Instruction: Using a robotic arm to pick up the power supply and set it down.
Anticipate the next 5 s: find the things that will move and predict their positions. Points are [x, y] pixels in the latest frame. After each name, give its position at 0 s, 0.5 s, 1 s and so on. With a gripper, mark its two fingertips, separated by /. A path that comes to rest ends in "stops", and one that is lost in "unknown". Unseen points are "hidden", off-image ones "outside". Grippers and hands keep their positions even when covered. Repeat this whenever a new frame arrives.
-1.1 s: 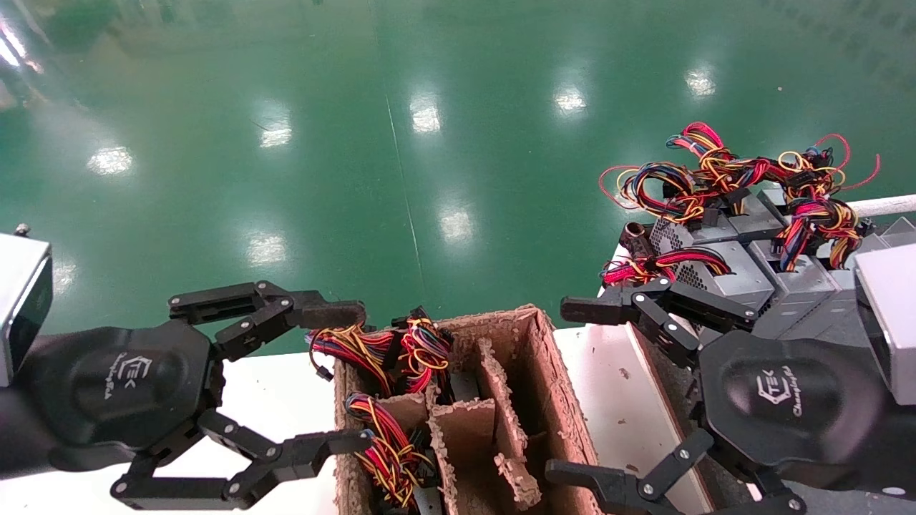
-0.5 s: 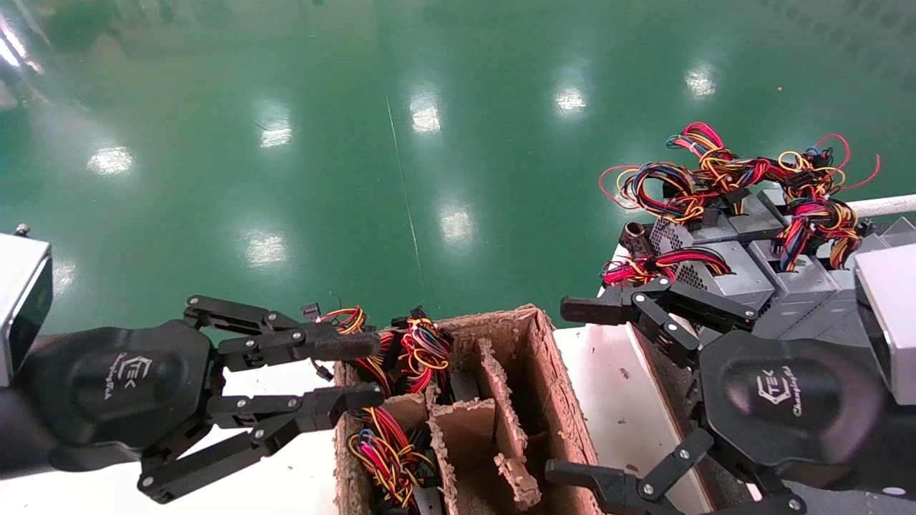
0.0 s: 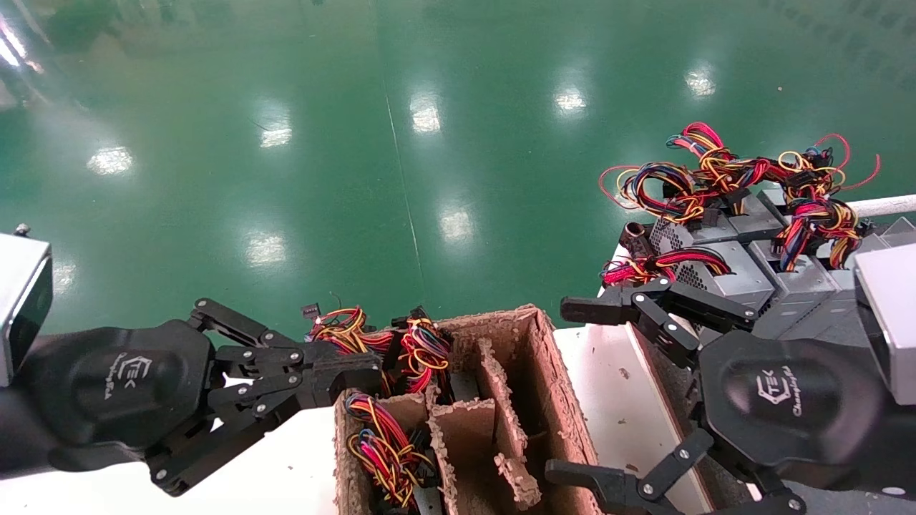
gray power supply with colored cables: [411, 489] [411, 489] [411, 489] [411, 489] [411, 489] [411, 489] [412, 487] [433, 469] [539, 392] [645, 314] [760, 293]
robot's left gripper: [381, 380]/[381, 363] [381, 376]/[381, 367] [379, 394]/[379, 350] [367, 430]/[368, 323] [351, 457]/[355, 306] stops
robot's right gripper: [552, 465]/[561, 340] [525, 461]/[541, 364] [455, 495]/[477, 410] outside/[413, 467] outside/[379, 479] outside/[367, 475] [353, 496]/[360, 479] [357, 448]/[362, 439] [424, 340]/[429, 332] [621, 181]/[625, 173] [856, 153]/[861, 145]

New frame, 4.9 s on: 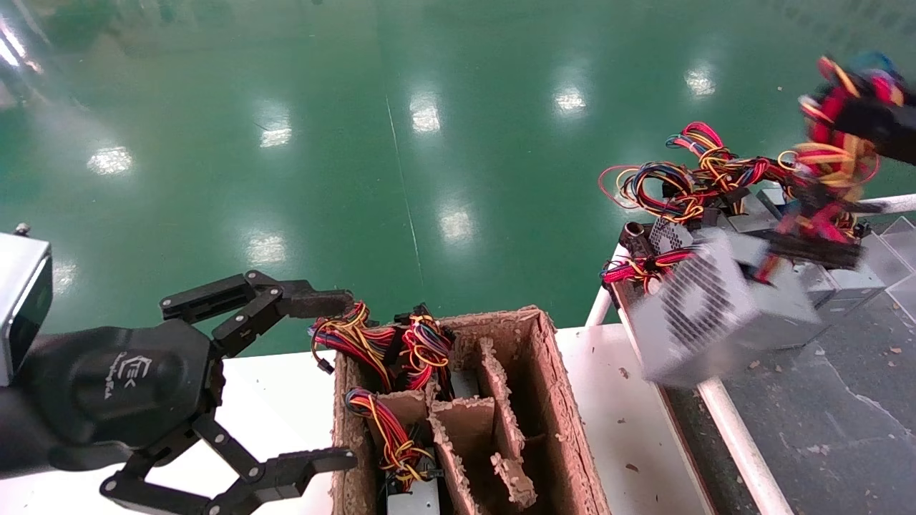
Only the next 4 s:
gray power supply with colored cables: [741, 285] [836, 328] [790, 345] [763, 342] [741, 340] stops
robot's right gripper: [816, 145]/[821, 137] outside [850, 245]/[855, 239] [814, 234]/[821, 228] [803, 225]/[819, 206] [736, 266]/[764, 220] [672, 323]/[699, 247] [610, 384]/[628, 286] [557, 462]/[565, 335]

